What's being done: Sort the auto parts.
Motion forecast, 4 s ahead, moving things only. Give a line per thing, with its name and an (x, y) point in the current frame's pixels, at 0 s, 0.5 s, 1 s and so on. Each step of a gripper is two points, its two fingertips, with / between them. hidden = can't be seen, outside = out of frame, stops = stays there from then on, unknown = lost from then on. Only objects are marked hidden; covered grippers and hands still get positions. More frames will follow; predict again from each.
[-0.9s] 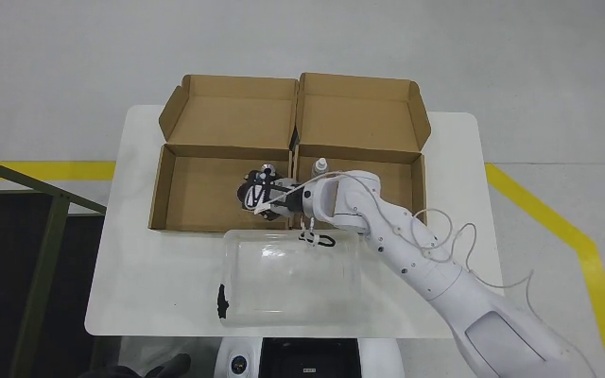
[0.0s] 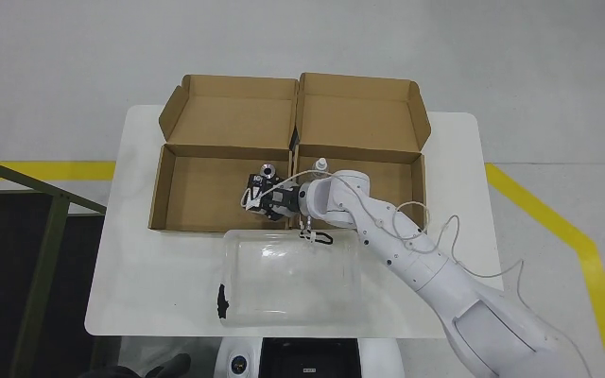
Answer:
robot's right gripper: (253, 210)/(257, 187) (252, 214)/(258, 186) (239, 211)/(246, 171) (252, 201)/(268, 155) (313, 202)/(346, 155) (363, 212)/(413, 169) (409, 221)/(466, 187) (420, 221)/(478, 190) unknown

